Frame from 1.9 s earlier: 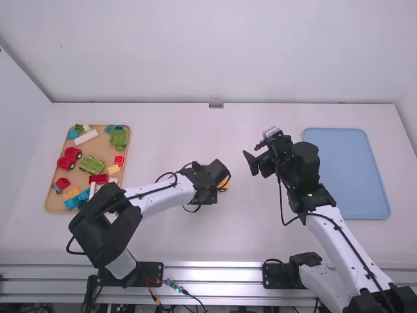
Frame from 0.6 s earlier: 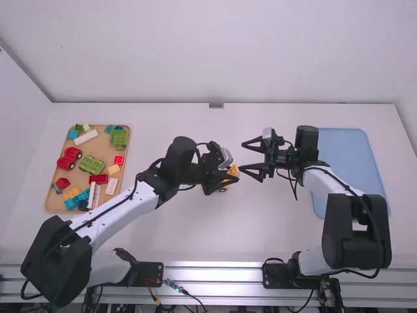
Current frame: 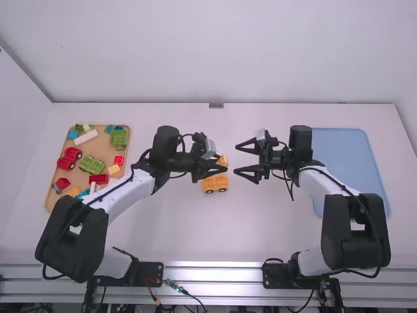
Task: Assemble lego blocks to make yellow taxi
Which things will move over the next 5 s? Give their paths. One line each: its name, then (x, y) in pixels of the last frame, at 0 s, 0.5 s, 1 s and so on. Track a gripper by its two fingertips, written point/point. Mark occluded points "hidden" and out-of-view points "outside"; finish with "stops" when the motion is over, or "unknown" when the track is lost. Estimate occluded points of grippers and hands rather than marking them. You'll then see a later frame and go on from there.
small yellow brick: (222, 162) (223, 164) (224, 163) (223, 163) (222, 161) (220, 159) (209, 165) (200, 170) (215, 172) (245, 172) (255, 176)
robot's left gripper: (225, 160)/(226, 167) (226, 164)/(227, 170) (227, 163)/(227, 170) (226, 164)/(226, 171) (226, 157)/(227, 180) (205, 157)/(213, 178) (163, 146)/(184, 164) (132, 141)/(159, 156) (134, 149)/(160, 162) (137, 149)/(162, 162) (144, 143)/(168, 158)
robot's right gripper: (234, 170)/(236, 147) (226, 174)/(224, 152) (225, 170)/(224, 156) (224, 166)/(224, 160) (223, 166)/(223, 160) (222, 156)/(223, 151) (206, 164)/(208, 159) (197, 174)/(199, 168) (205, 171)/(205, 165) (243, 163)/(246, 157) (250, 175)/(255, 171)

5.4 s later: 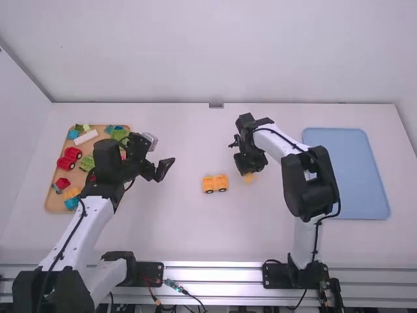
small yellow brick: (248, 177) (250, 186) (250, 185) (250, 185) (251, 188) hidden hidden hidden hidden hidden hidden
robot's left gripper: (152, 144)/(173, 158) (156, 144)/(176, 159) (157, 144)/(177, 159) (157, 144)/(177, 159) (157, 144)/(177, 159) (169, 156)/(182, 180) stops
robot's right gripper: (244, 173)/(249, 171) (247, 181)/(253, 181) (242, 179)/(267, 182) (236, 175)/(261, 177) (238, 184)/(260, 186) (243, 185)/(255, 187) (245, 186)/(253, 187) (245, 184)/(252, 187) (247, 172)/(248, 179) (246, 169)/(246, 174) (248, 171)/(249, 177)

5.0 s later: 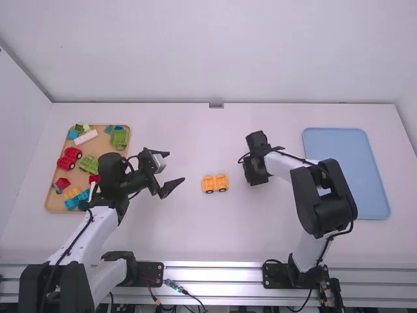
robot's left gripper: (170, 154)/(184, 178) (172, 154)/(185, 179) (172, 154)/(185, 179) (172, 154)/(185, 179) (174, 156)/(186, 182) (187, 163)/(195, 188) (204, 165)/(210, 190) (212, 168)/(216, 192) (214, 167)/(217, 190) (210, 172)/(215, 197) (211, 171)/(217, 194)
robot's right gripper: (248, 172)/(250, 177) (246, 166)/(255, 189) (250, 165)/(260, 188) (254, 153)/(280, 163) (249, 148)/(272, 138) (251, 178)/(256, 157) (251, 186)/(249, 161) (250, 183)/(252, 159) (250, 188)/(250, 163) (253, 187)/(249, 163) (253, 185)/(248, 164)

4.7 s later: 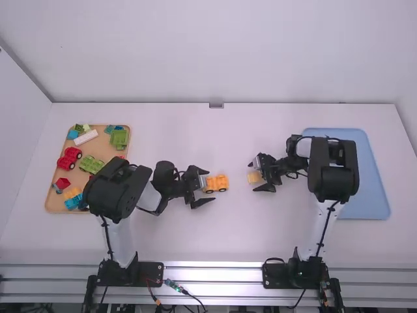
small yellow brick: (253, 178) (253, 178) (253, 178) (254, 177) (253, 177) (253, 177) (251, 179) (244, 177) (237, 176) (236, 177) (231, 177)
robot's right gripper: (254, 190)/(249, 167) (250, 184)/(247, 164) (250, 186)/(248, 171) (251, 183)/(249, 172) (251, 181)/(250, 175) (251, 181)/(250, 175) (248, 182)/(247, 175) (242, 177)/(241, 171) (233, 181)/(231, 175) (233, 181)/(231, 175) (230, 180)/(228, 174)

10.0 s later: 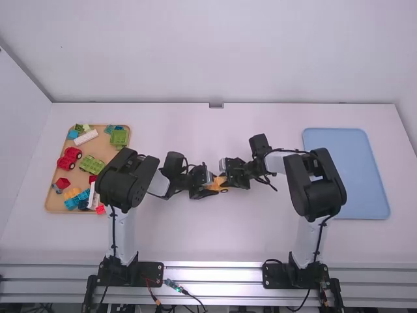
robot's right gripper: (221, 184)/(220, 177) (221, 184)/(221, 177) (222, 187)/(221, 175) (224, 191)/(222, 167) (222, 175)/(222, 175) (223, 178)/(223, 178) (227, 180)/(227, 180) (224, 180)/(224, 180) stops

